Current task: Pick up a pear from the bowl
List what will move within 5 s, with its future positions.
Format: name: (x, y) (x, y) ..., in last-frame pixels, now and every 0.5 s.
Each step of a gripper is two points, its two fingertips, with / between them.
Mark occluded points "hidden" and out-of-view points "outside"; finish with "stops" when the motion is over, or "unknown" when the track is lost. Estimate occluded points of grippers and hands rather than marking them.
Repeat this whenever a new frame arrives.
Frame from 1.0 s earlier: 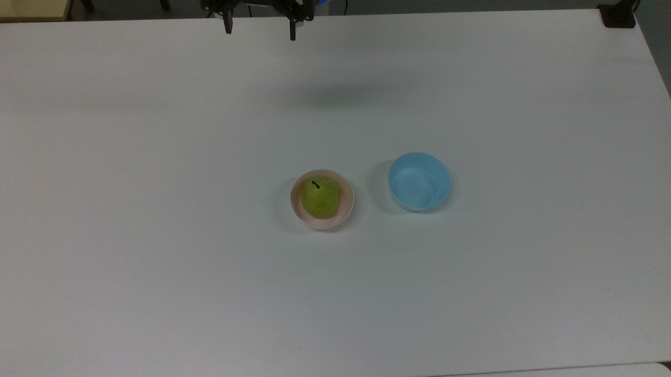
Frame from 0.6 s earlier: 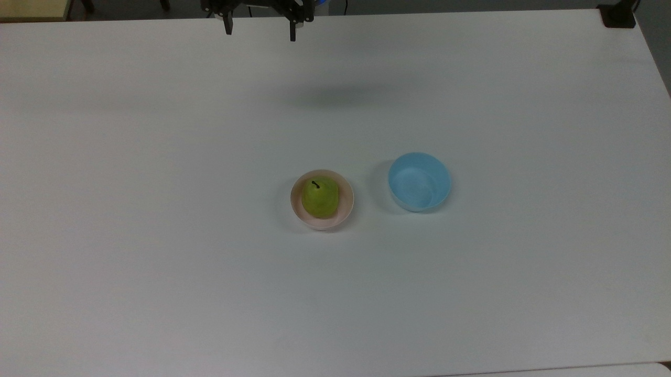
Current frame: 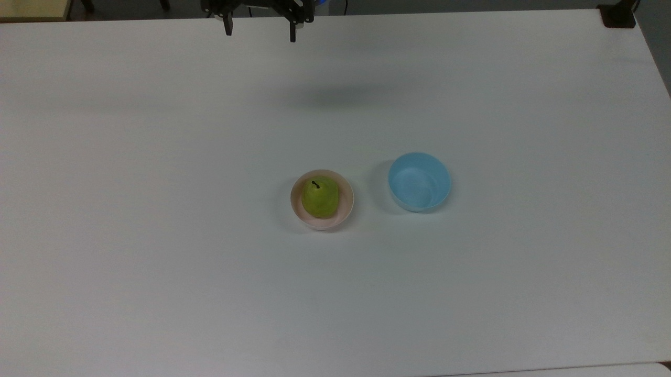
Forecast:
green pear: (321, 198) (321, 198) (321, 198) (321, 198) (321, 198) (323, 199) (324, 200) (307, 192) (262, 186) (211, 199) (191, 208)
black two-finger gripper: (229, 35)/(292, 42) (241, 87)/(304, 90) (283, 142)/(340, 139) (294, 181)/(344, 178) (297, 193)/(343, 189) (303, 199)/(343, 196) (305, 201)/(342, 198) (287, 193)/(326, 190) (242, 187)/(282, 187) (191, 199)/(231, 201) (165, 205)/(213, 210)

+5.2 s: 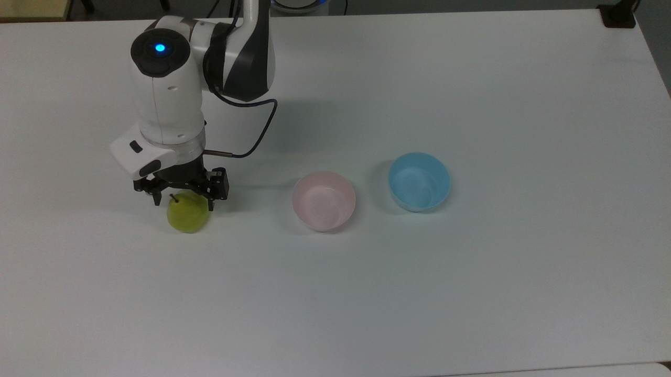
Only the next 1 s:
black two-finger gripper: (157, 205)/(211, 210) (176, 178)/(234, 182) (221, 111)/(284, 118)

